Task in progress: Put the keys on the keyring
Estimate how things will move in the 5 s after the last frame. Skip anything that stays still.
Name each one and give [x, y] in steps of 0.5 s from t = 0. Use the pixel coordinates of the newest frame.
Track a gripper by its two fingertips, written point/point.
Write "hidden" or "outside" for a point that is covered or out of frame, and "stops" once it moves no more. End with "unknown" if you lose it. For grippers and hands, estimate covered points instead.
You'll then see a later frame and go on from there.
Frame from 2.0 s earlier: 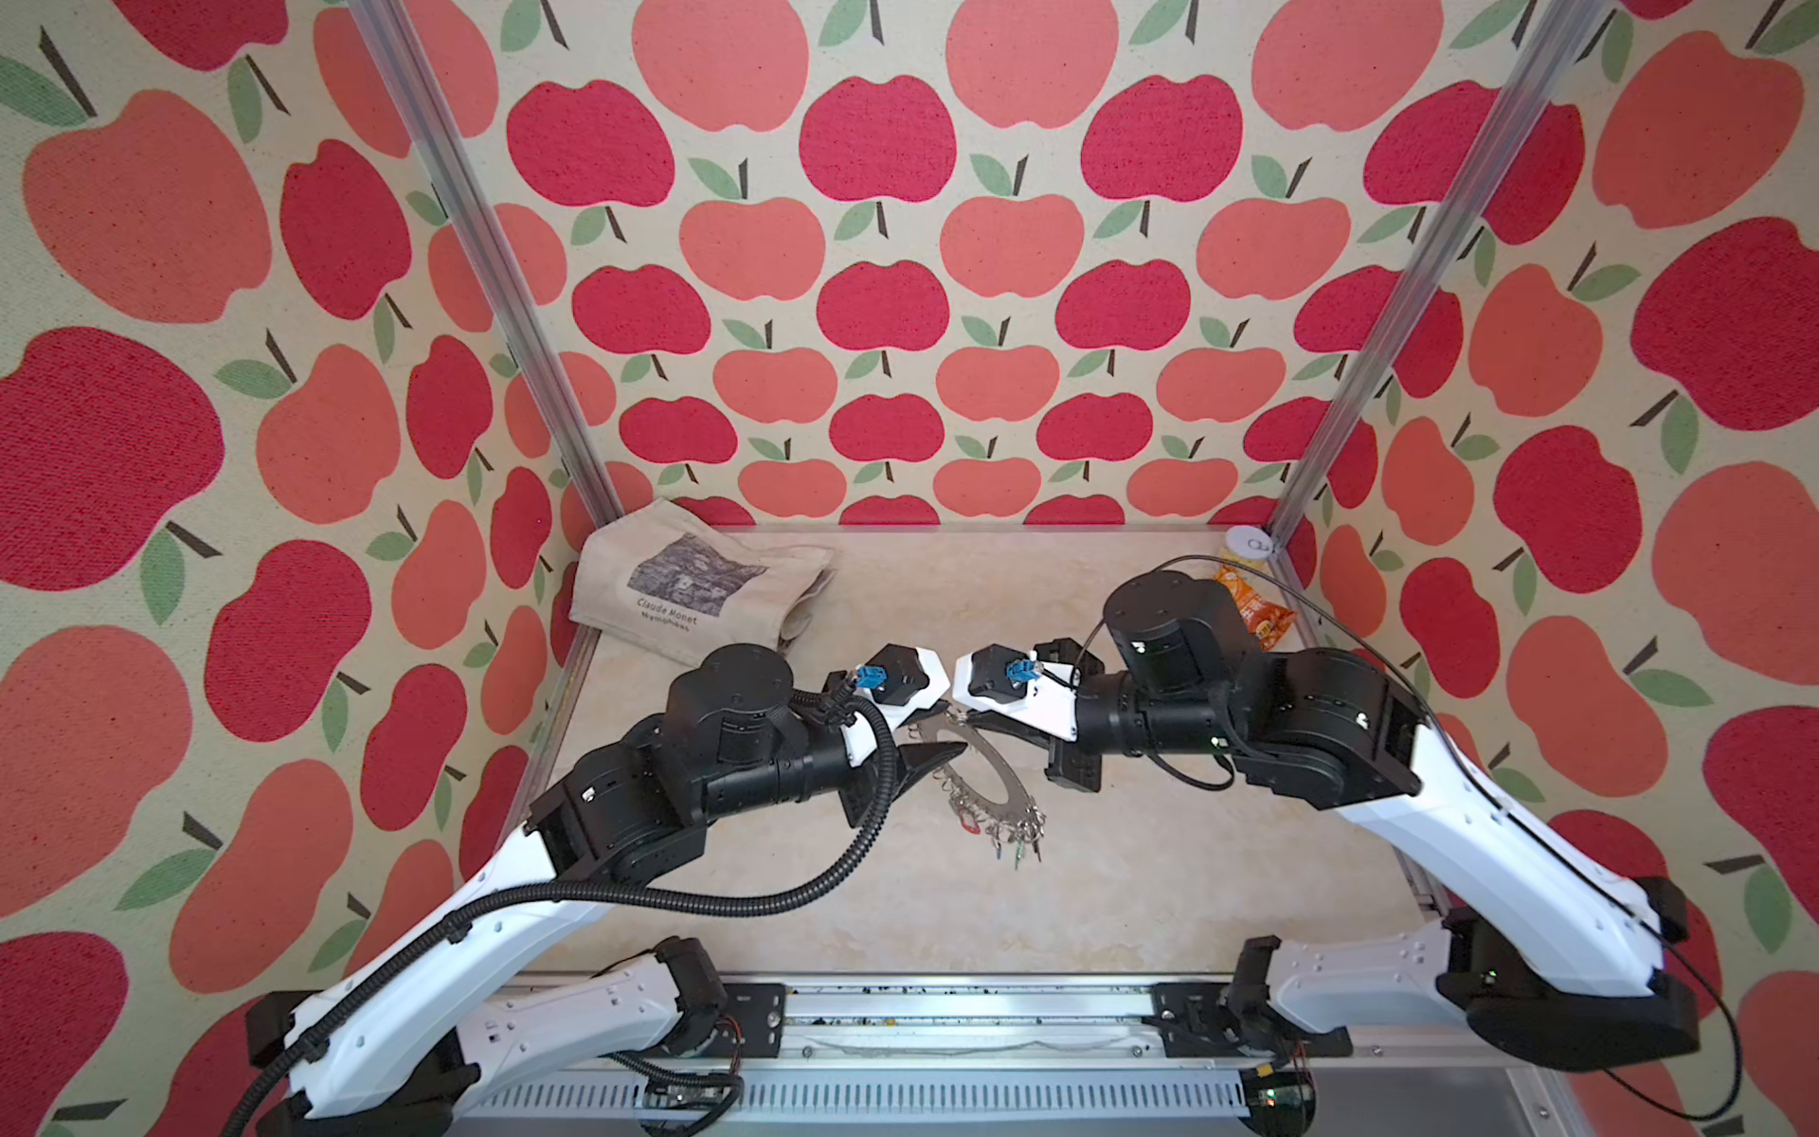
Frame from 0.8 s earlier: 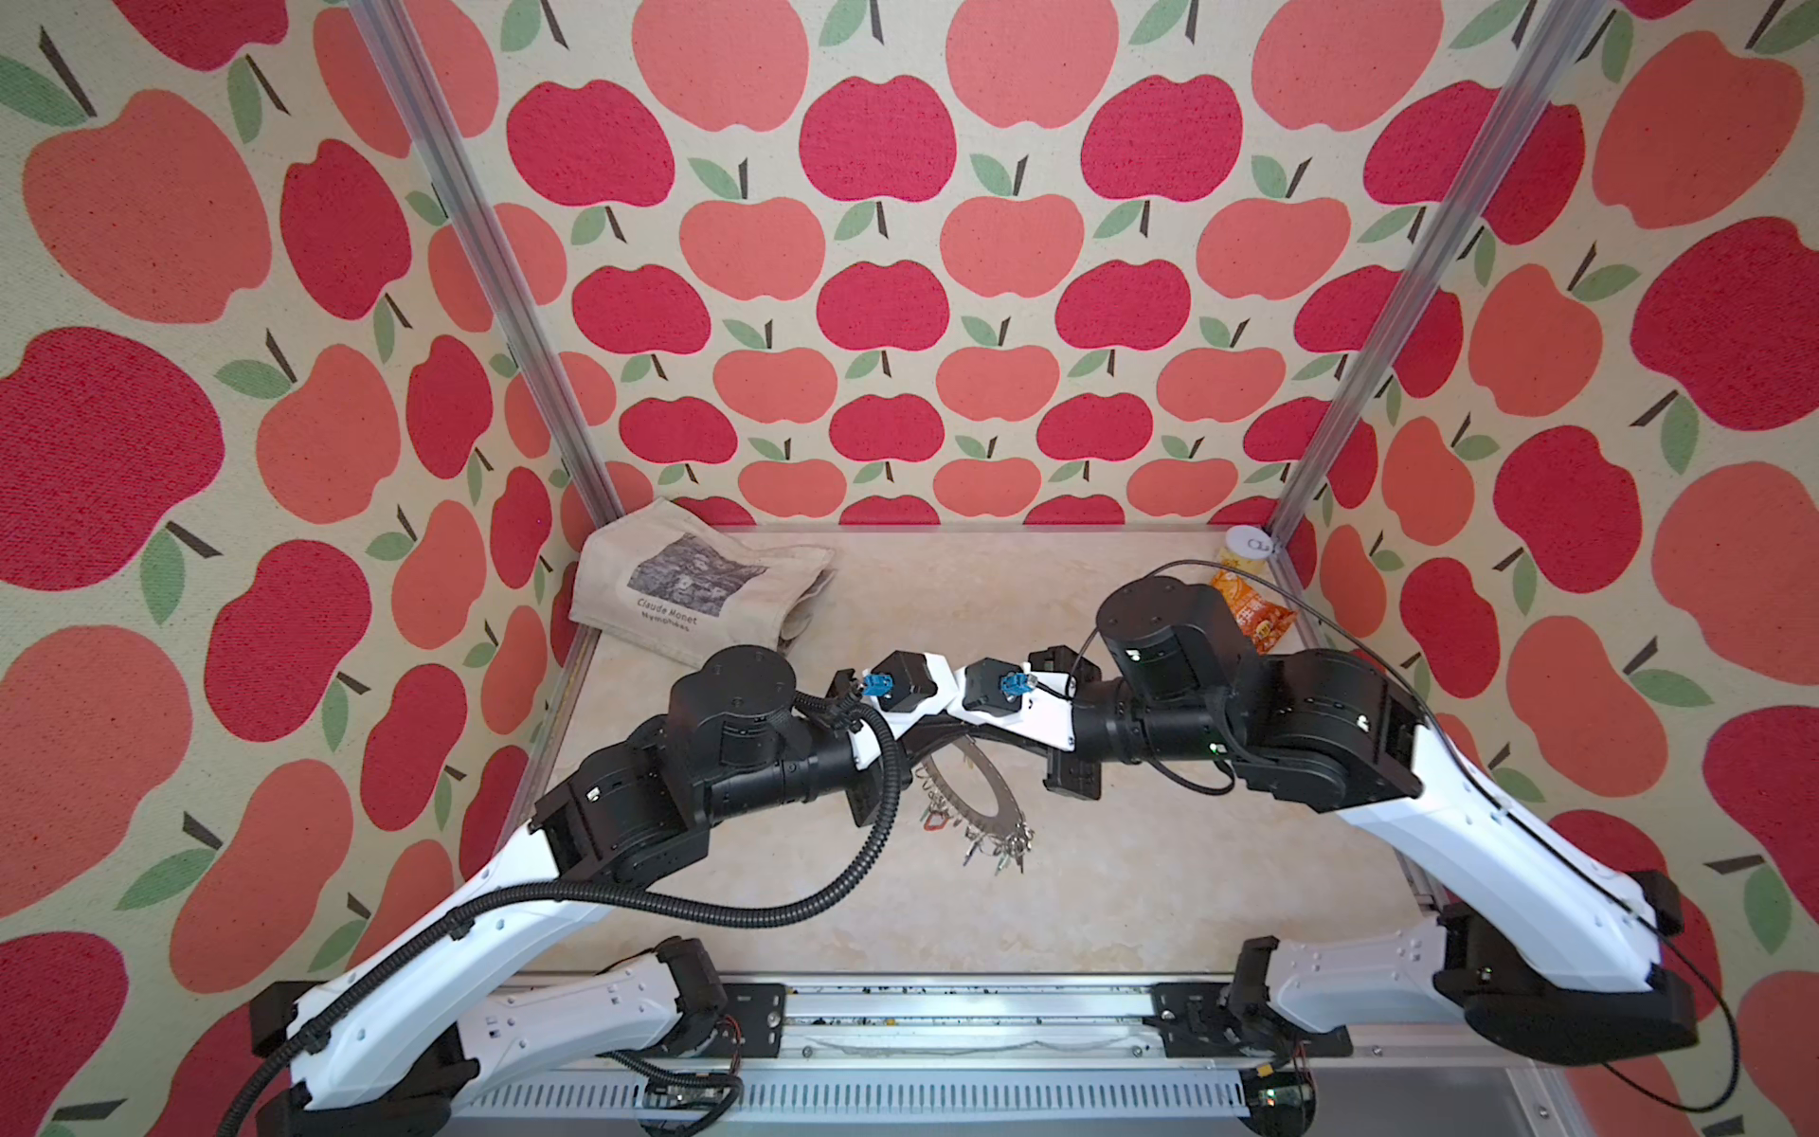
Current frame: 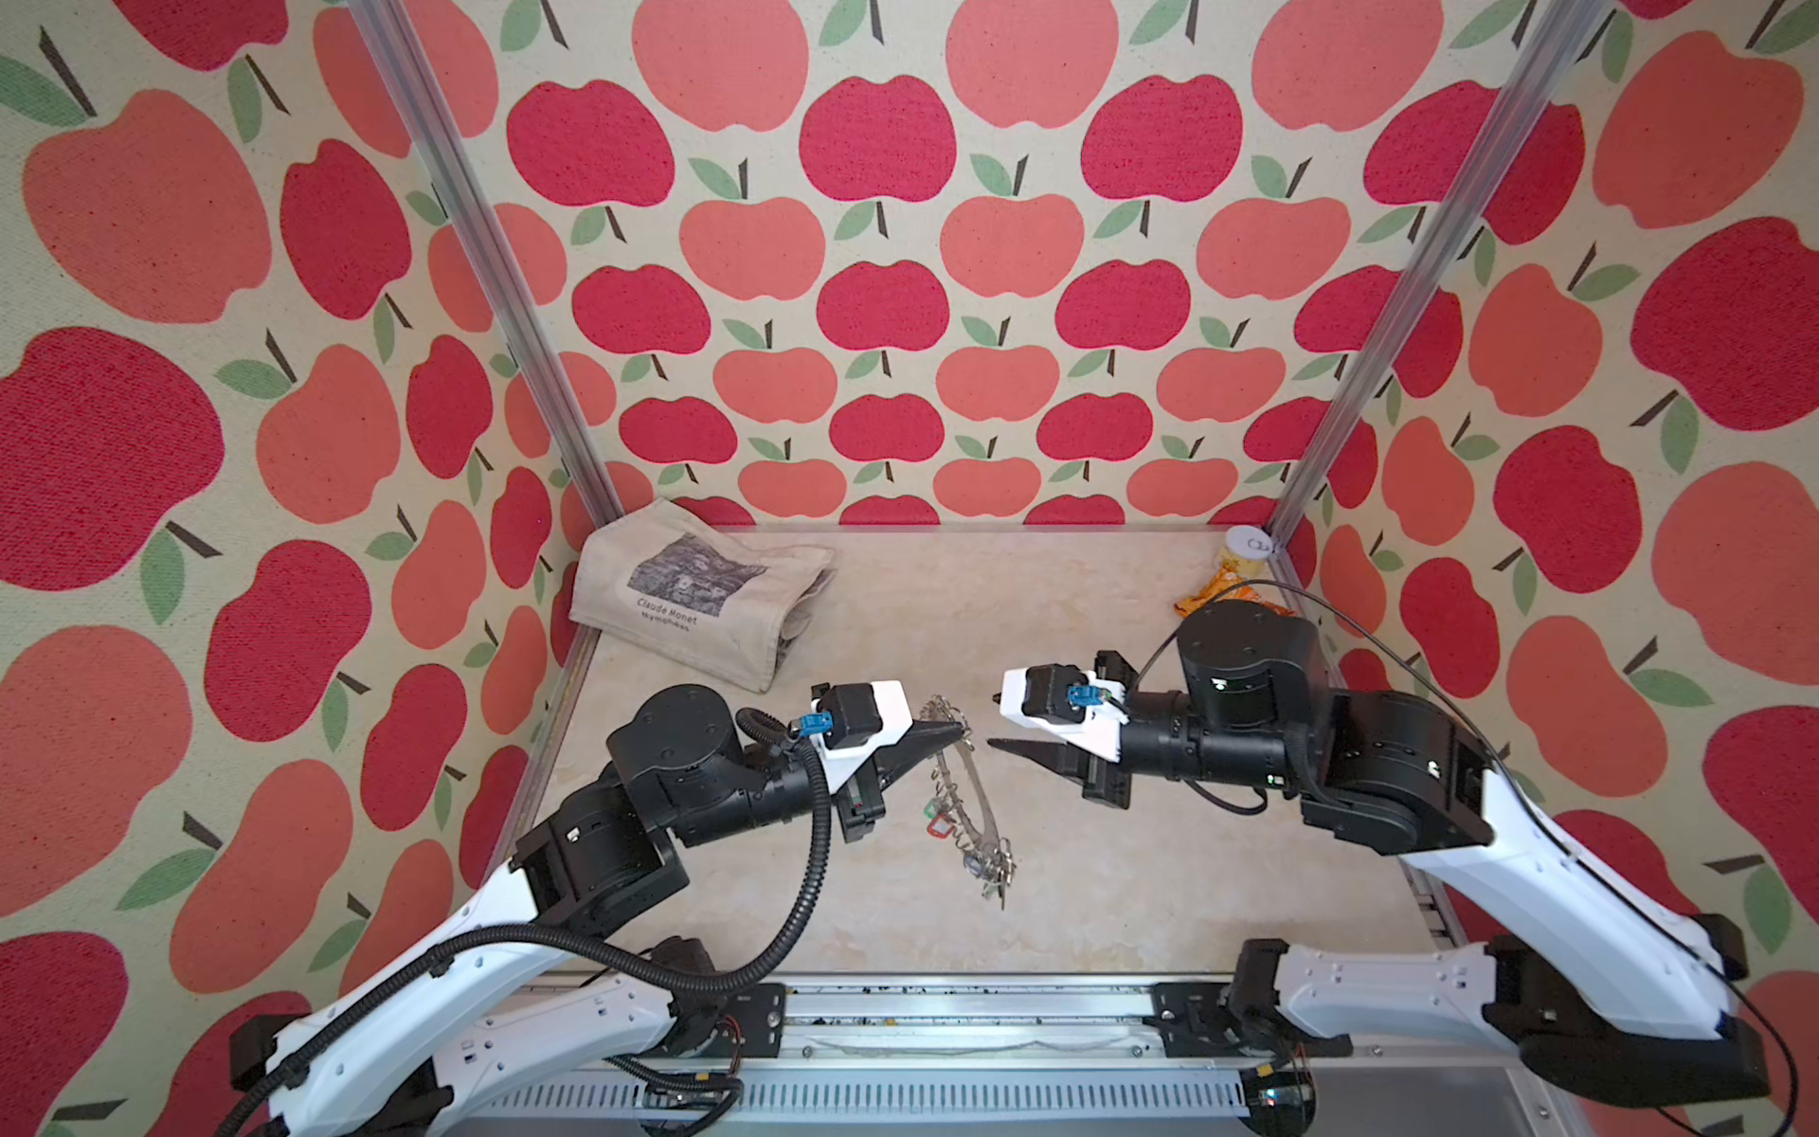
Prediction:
large metal keyring with tagged keys: [964, 790] [952, 779] [952, 713] [964, 733] [958, 739] [961, 731] [961, 739] [964, 750] stops
key with yellow tag: hidden hidden [969, 708] [981, 705] [983, 716] [983, 708] [986, 731] [983, 739] [972, 728] [981, 740] [993, 749]
left gripper: [966, 725]/[966, 733] [975, 699]/[975, 708] [966, 665]/[966, 674] [964, 665]/[964, 674] [966, 668]/[966, 677] [975, 677]/[975, 685] [975, 682]/[975, 691] [975, 685]/[975, 694] [972, 682]/[972, 691] [974, 689]/[974, 698] [977, 698]/[977, 706]

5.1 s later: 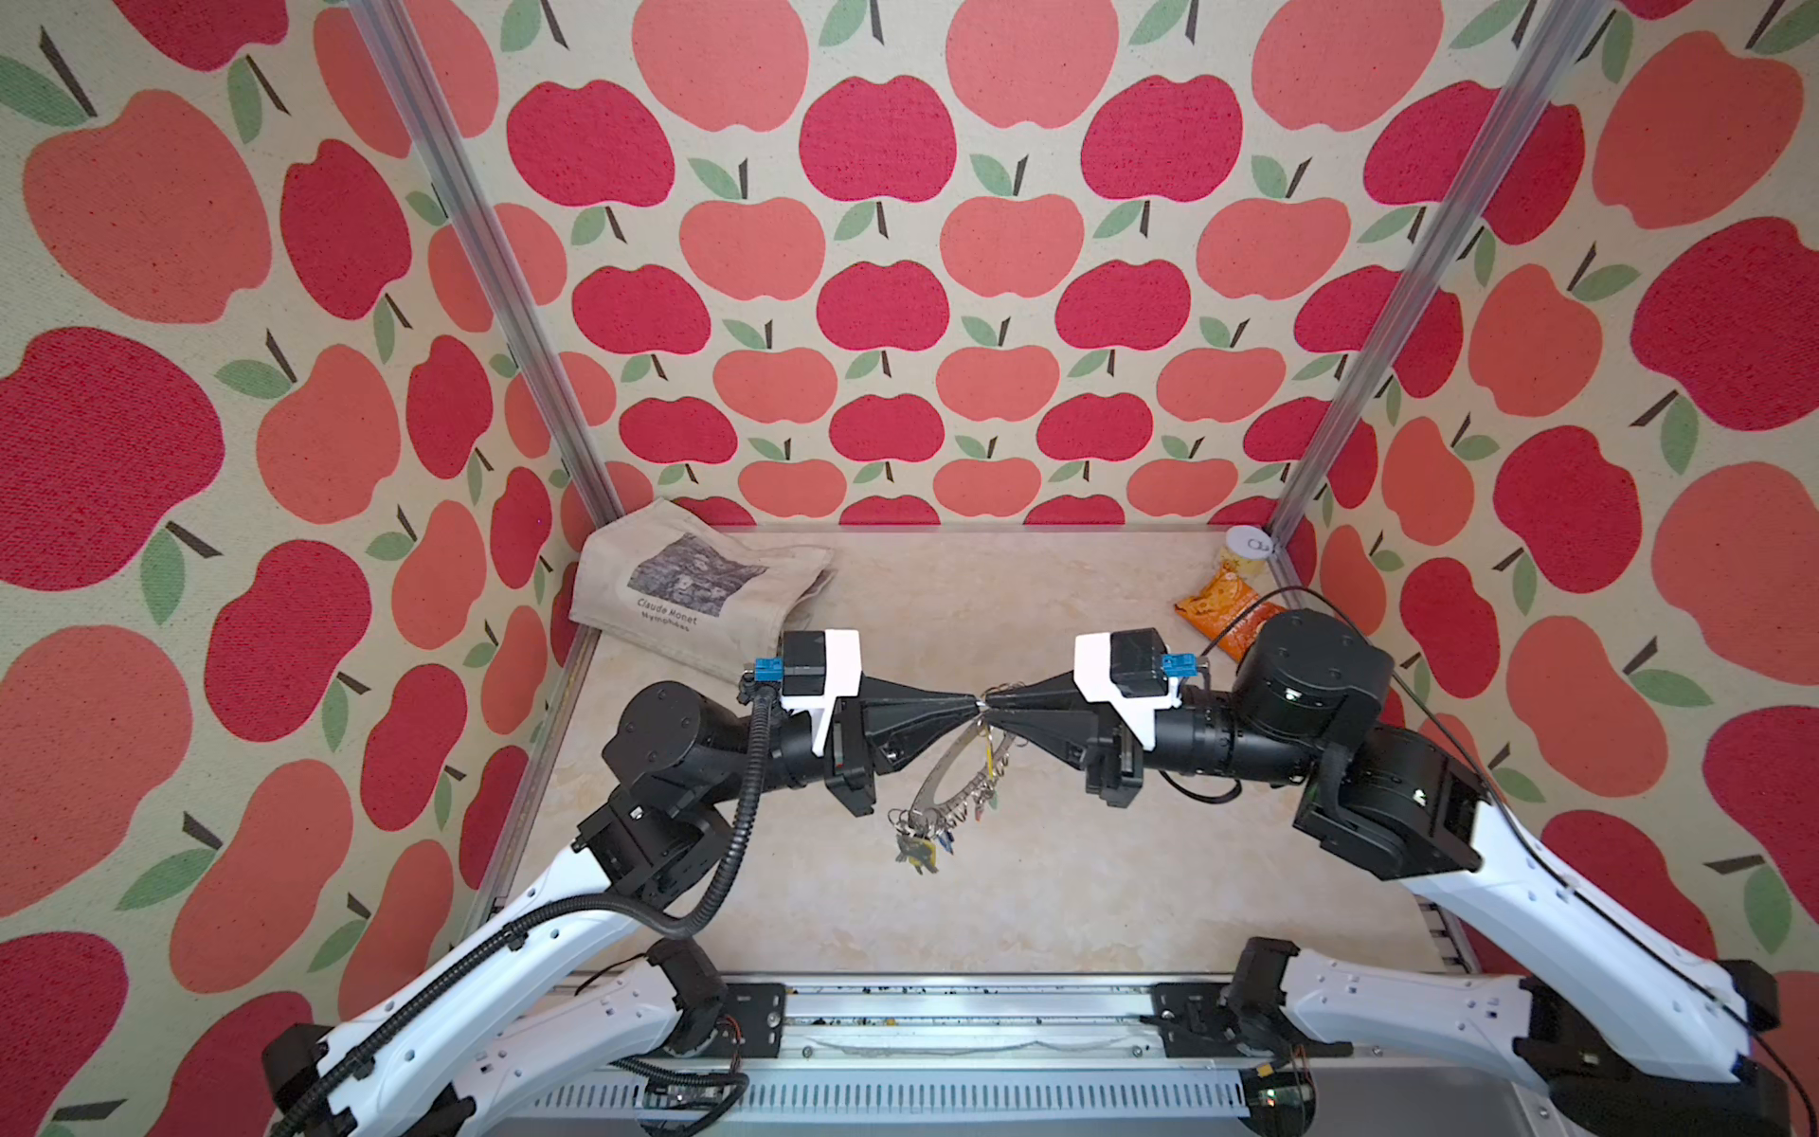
left gripper: [978, 699]/[978, 708] [978, 699]/[978, 708] [953, 661]/[973, 713] [966, 689]/[988, 735] [969, 695]/[982, 726] [974, 699]/[981, 718] [980, 704]/[981, 714] [985, 705]/[985, 713] [988, 705]/[988, 713] [971, 712]/[971, 720] [968, 698]/[968, 706]

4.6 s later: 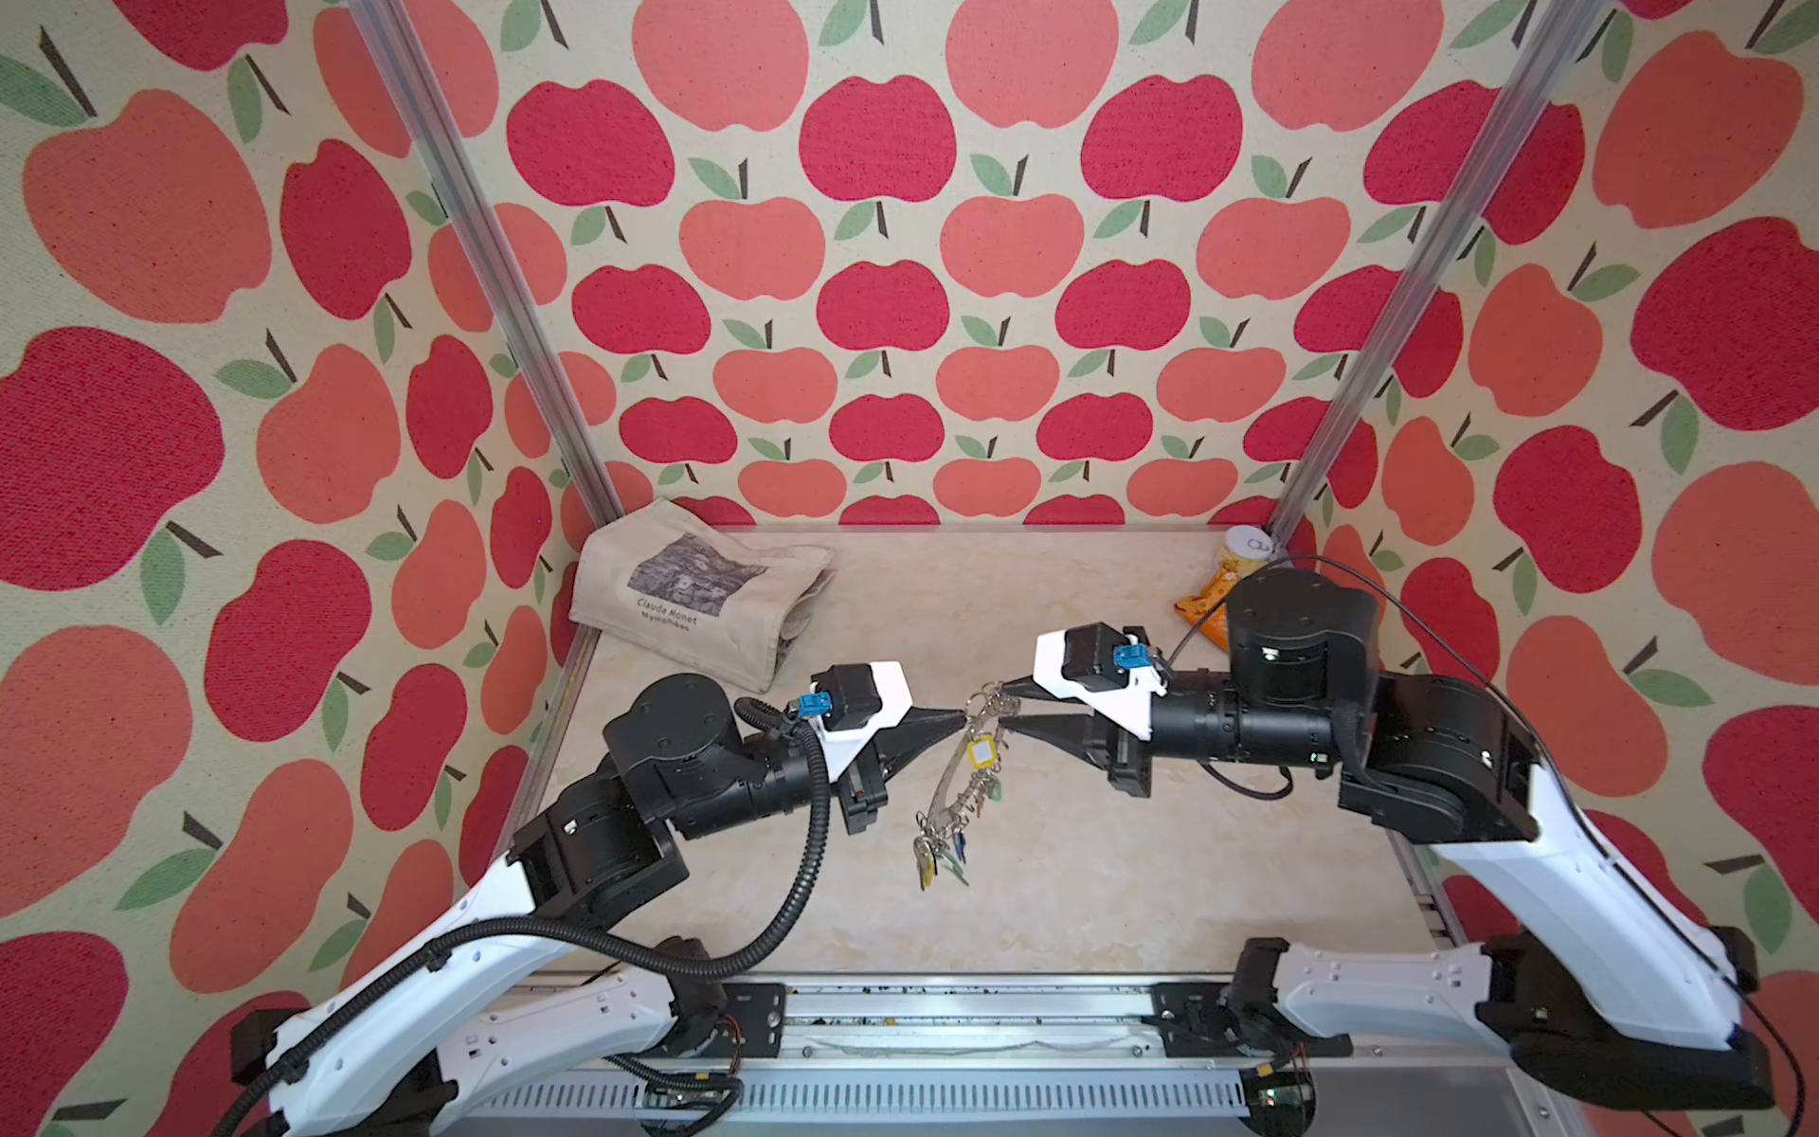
large metal keyring with tagged keys: [966, 762] [968, 750] [971, 738] stops
key with yellow tag: [983, 748] [983, 733] [983, 719] [985, 703] [977, 696] [977, 691] stops
left gripper: [966, 713]/[966, 722] [968, 694]/[968, 702] [971, 674]/[971, 683] [973, 663]/[973, 671] [974, 665]/[974, 674] [969, 665]/[969, 674] [969, 666]/[969, 675] [967, 670]/[967, 679] stops
right gripper: [1003, 685]/[998, 722] [1000, 684]/[995, 722] [997, 683]/[993, 722] [1000, 678]/[994, 726] [987, 671]/[976, 727] [981, 674]/[972, 705] [985, 679]/[985, 687] stops

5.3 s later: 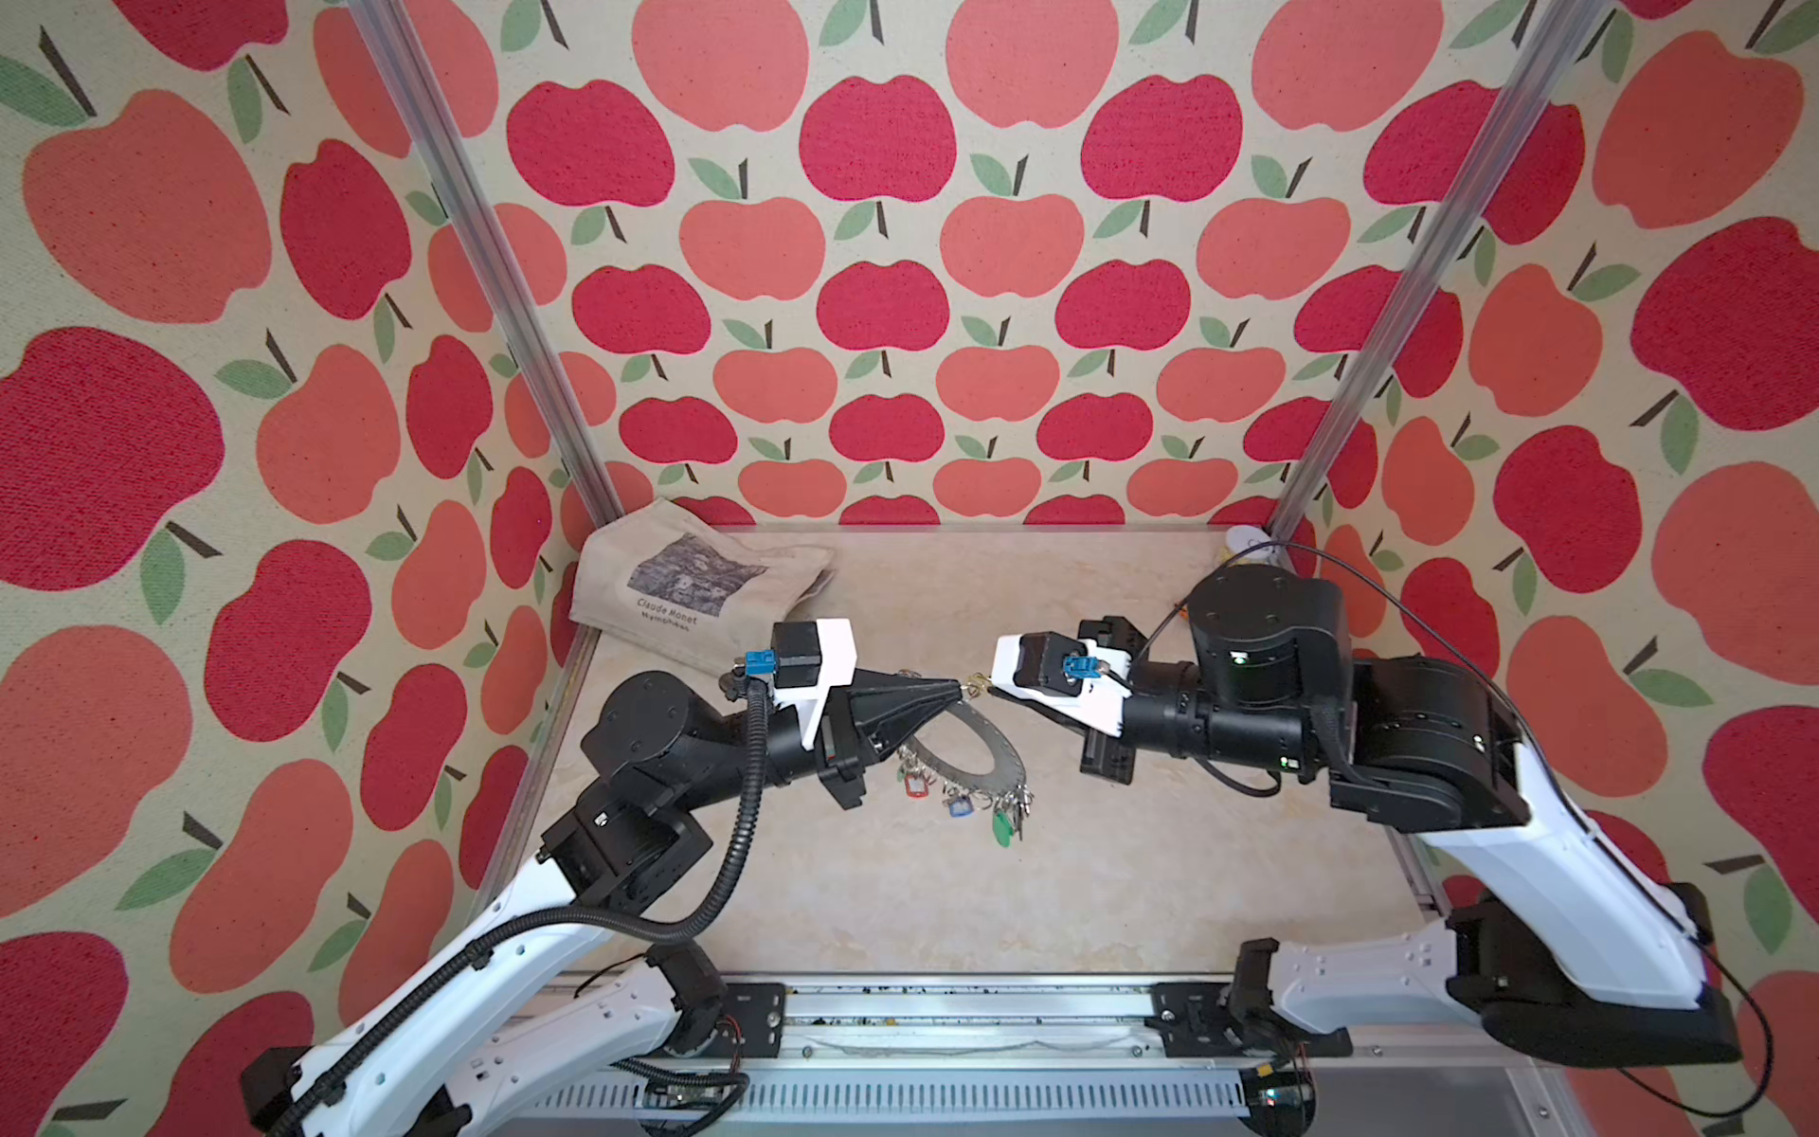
large metal keyring with tagged keys: [958, 742] [953, 745] [958, 732] [956, 727] [969, 722] [890, 733] [947, 750] [978, 764] [988, 767] stops
key with yellow tag: [983, 685] [981, 682] hidden hidden hidden [912, 685] hidden hidden hidden [1063, 824] [1063, 824]
left gripper: [961, 685]/[961, 694] [945, 678]/[956, 704] [873, 642]/[930, 735] [818, 654]/[891, 728] [770, 668]/[853, 725] [753, 679]/[836, 736] [755, 684]/[838, 738] [750, 683]/[835, 733] [731, 681]/[821, 720] [710, 672]/[804, 698] [694, 654]/[790, 666]
right gripper: [986, 682]/[986, 691] [981, 679]/[981, 691] [971, 678]/[971, 689] [964, 669]/[964, 680] [961, 665]/[961, 677] [912, 677]/[918, 685] [985, 723]/[993, 732] [1030, 760]/[1038, 768] [1051, 760]/[1065, 779] [1082, 731]/[1111, 750] [1137, 681]/[1189, 679]

